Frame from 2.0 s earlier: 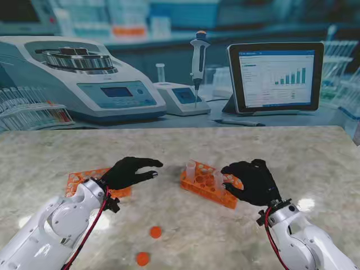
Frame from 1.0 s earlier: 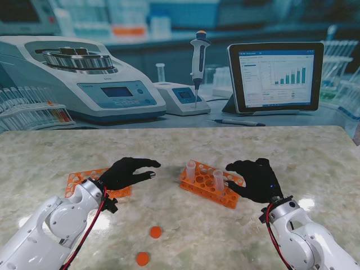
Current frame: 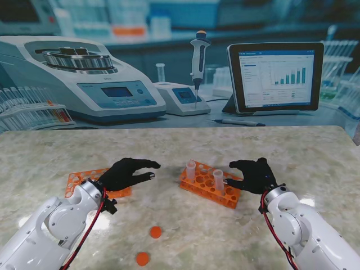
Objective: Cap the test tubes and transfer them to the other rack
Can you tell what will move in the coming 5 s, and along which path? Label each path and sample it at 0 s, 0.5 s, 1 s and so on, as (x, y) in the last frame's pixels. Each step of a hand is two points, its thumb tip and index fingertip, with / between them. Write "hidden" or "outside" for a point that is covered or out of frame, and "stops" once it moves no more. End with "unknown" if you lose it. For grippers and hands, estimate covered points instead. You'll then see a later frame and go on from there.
clear test tube: (219, 183) (219, 183) (219, 183) (219, 182) (219, 181) (219, 181) (220, 180) (220, 179) (221, 178) (221, 177) (222, 175)
right black-gloved robot hand: (224, 181)/(229, 165) (223, 183)/(227, 166) (218, 187)/(223, 168) (216, 187)/(219, 167) (214, 187)/(218, 167) (212, 186)/(216, 167) (212, 184)/(214, 169) (212, 183)/(214, 170) (212, 182)/(213, 170) stops

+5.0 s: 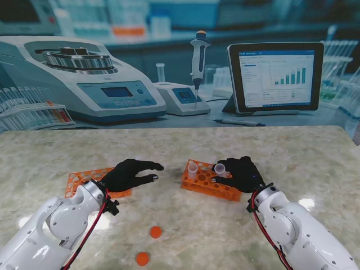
clear test tube: (222, 175) (222, 174) (221, 173) (218, 172) (215, 173) (214, 175) (214, 177) (213, 181) (211, 188) (208, 195) (210, 196)
left black-gloved robot hand: (157, 178)/(163, 168) (157, 178)/(163, 168) (157, 178)/(163, 169) (157, 178)/(164, 169) (157, 178)/(164, 169) (158, 179)/(164, 170) (158, 179)/(165, 170) (159, 186)/(165, 176) (159, 196)/(165, 186) (159, 207)/(166, 196) (157, 216)/(163, 205)
right black-gloved robot hand: (212, 179)/(213, 169) (210, 178)/(209, 167) (208, 178)/(213, 164) (203, 178)/(210, 162) (200, 179)/(207, 163) (200, 186)/(206, 165) (201, 184)/(206, 167) (200, 188)/(204, 172) (198, 195)/(202, 179) (196, 202)/(199, 186) (198, 203)/(200, 186)

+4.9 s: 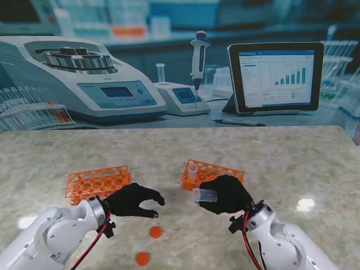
orange screw cap: (155, 232) (155, 232) (155, 232) (155, 232) (155, 232) (153, 231) (152, 226) (152, 222) (152, 220) stops
left black-gloved robot hand: (157, 215)/(163, 204) (157, 225)/(165, 213) (156, 233)/(165, 222) (155, 240)/(166, 230) (152, 244)/(162, 236) (151, 241)/(161, 235) (151, 233)/(160, 231) (152, 227)/(158, 227) (152, 225)/(158, 225) (153, 223)/(159, 224) (153, 222)/(159, 223)

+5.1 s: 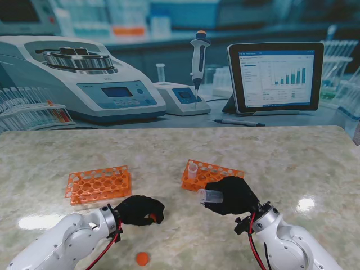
orange screw cap: (153, 218) (154, 217) (156, 216) (160, 212) (165, 206) (170, 197) (175, 190) (181, 184) (185, 182) (189, 183) (194, 186)
left black-gloved robot hand: (153, 222)/(159, 223) (154, 220)/(160, 222) (156, 219)/(162, 222) (159, 215)/(166, 218) (163, 208)/(171, 211) (169, 200)/(176, 203) (174, 193)/(182, 196) (180, 187)/(187, 189) (184, 184)/(191, 186) (188, 185)/(195, 187) (192, 188)/(199, 190)

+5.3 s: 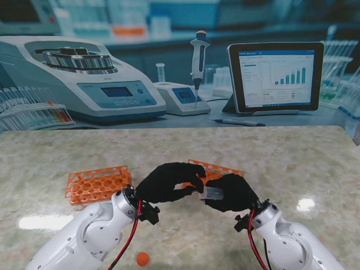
orange screw cap: (196, 187) (197, 188) (201, 189) (202, 190) (204, 189) stops
left black-gloved robot hand: (194, 190)/(201, 192) (195, 190)/(202, 193) (195, 194)/(202, 197) (196, 195)/(203, 198) (198, 196)/(205, 198) (200, 195)/(207, 197) (202, 196)/(209, 198) (203, 197)/(212, 198) (204, 199)/(213, 198) stops

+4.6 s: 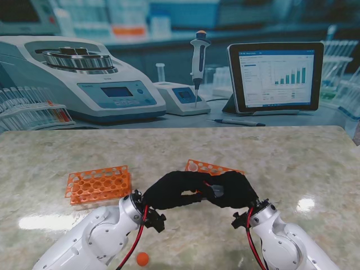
orange screw cap: (204, 188) (205, 187) (205, 186) (205, 185) (205, 184) (206, 183) stops
left black-gloved robot hand: (205, 197)/(214, 197) (206, 196)/(215, 197) (207, 196)/(216, 196) (208, 196)/(217, 195) (209, 196)/(217, 193) (210, 197)/(218, 191) (211, 197)/(220, 190) (212, 197)/(225, 186) (209, 195)/(224, 180) (202, 194)/(215, 173) (197, 197)/(208, 172)

